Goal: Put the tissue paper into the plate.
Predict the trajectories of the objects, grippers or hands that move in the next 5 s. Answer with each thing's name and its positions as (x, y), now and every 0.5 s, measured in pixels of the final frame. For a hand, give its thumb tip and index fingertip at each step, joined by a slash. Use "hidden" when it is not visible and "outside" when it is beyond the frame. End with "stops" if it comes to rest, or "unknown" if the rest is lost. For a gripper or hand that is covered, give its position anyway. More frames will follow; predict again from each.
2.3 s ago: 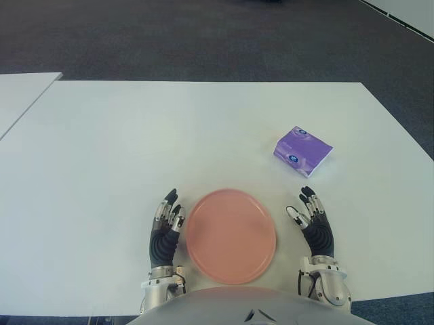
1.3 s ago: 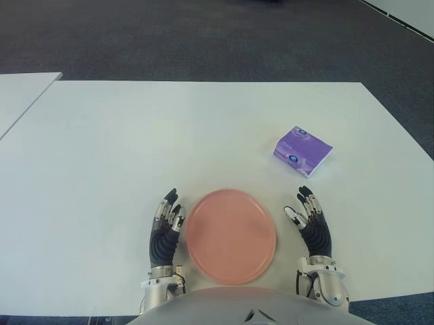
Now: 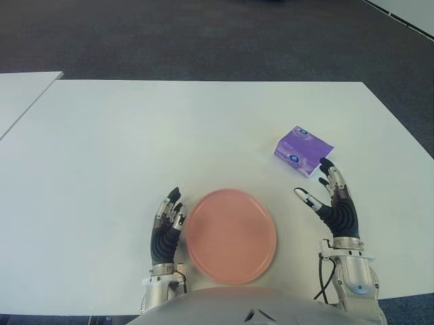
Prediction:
purple tissue pack: (302, 152) (302, 152) (302, 152) (302, 152) (302, 152) (302, 152) (302, 152) (303, 152) (305, 152) (310, 154) (314, 155)
right robot hand: (295, 190)/(321, 159) (283, 183)/(315, 138) (283, 175)/(314, 130) (278, 164)/(304, 122) (273, 155)/(296, 118) (267, 152)/(291, 118) (265, 152)/(288, 120) (264, 156)/(285, 125) (265, 161)/(285, 131) (270, 164)/(290, 134) (274, 167)/(294, 137)

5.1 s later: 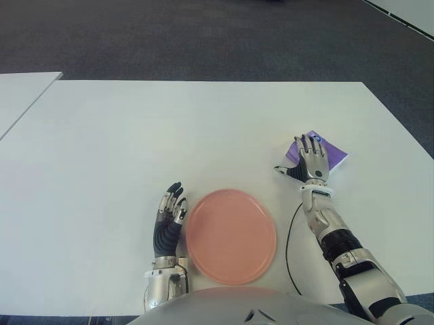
purple tissue pack: (315, 156) (314, 156) (313, 157) (307, 161) (299, 167) (290, 173) stops
left robot hand: (185, 199)/(180, 182) (185, 199)/(178, 182) (184, 199)/(175, 183) (183, 199)/(174, 182) (180, 198)/(174, 181) (178, 198)/(174, 180) (176, 197)/(172, 180) (174, 196)/(170, 179) (172, 196)/(167, 179) (170, 195)/(165, 178) (169, 194)/(163, 177)
right robot hand: (275, 168)/(295, 137) (275, 172)/(292, 140) (276, 177)/(290, 143) (278, 188)/(283, 151) (280, 203)/(274, 164) (281, 219)/(264, 177) (284, 220)/(264, 179) (286, 221)/(264, 181) (283, 220)/(264, 173) (279, 220)/(264, 165) (276, 219)/(264, 158)

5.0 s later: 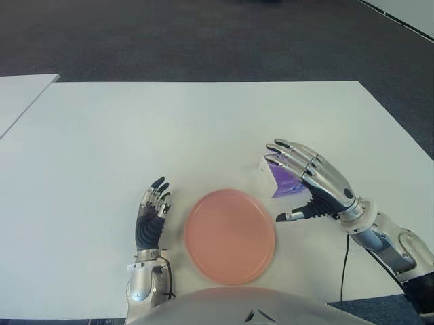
right robot hand: (276, 219)/(264, 158) (282, 196)/(283, 134) (283, 185)/(290, 129) (285, 173)/(298, 123) (274, 167)/(297, 124) (270, 163)/(297, 127) (269, 163)/(296, 128) (269, 165)/(296, 129) (266, 163)/(294, 126) (263, 161)/(293, 123) (261, 165)/(290, 127)

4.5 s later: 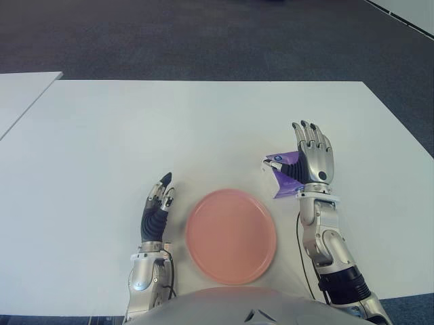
right robot hand: (263, 161)/(293, 123) (261, 165)/(290, 127) (260, 169)/(288, 131) (258, 177)/(285, 140) (258, 183)/(284, 147) (259, 185)/(285, 149) (260, 187)/(286, 151) (262, 186)/(288, 150) stops

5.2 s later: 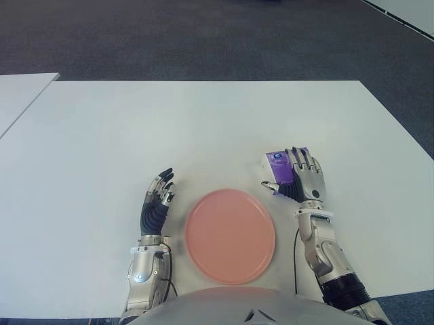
purple tissue pack: (290, 171) (291, 169) (292, 166) (292, 163) (293, 159) (294, 157) stops
left robot hand: (174, 185)/(172, 169) (172, 186)/(170, 169) (171, 187)/(169, 171) (171, 189)/(167, 173) (172, 189)/(164, 173) (172, 189)/(166, 173) (172, 188)/(169, 173) stops
right robot hand: (262, 183)/(285, 149) (261, 183)/(286, 150) (263, 180)/(288, 147) (264, 177)/(289, 144) (265, 173)/(290, 141) (266, 170)/(291, 139) (269, 167)/(292, 139) (272, 166)/(293, 140) stops

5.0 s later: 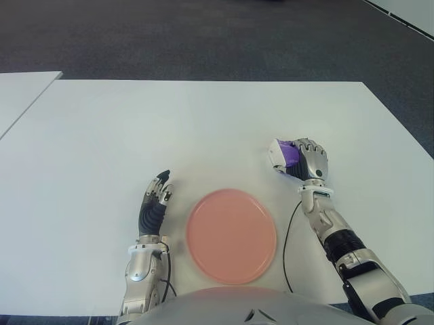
purple tissue pack: (296, 157) (295, 159) (295, 159) (296, 151) (291, 151) (272, 155) (247, 166) (228, 178) (224, 194) (222, 211) (222, 221)
right robot hand: (273, 167)/(293, 142) (273, 170)/(291, 144) (274, 174)/(285, 146) (274, 170)/(282, 138) (271, 172)/(273, 138) (254, 180)/(253, 143) (234, 196)/(230, 157) (219, 211)/(211, 171) (215, 230)/(206, 188) (215, 249)/(206, 204) (215, 261)/(205, 215)

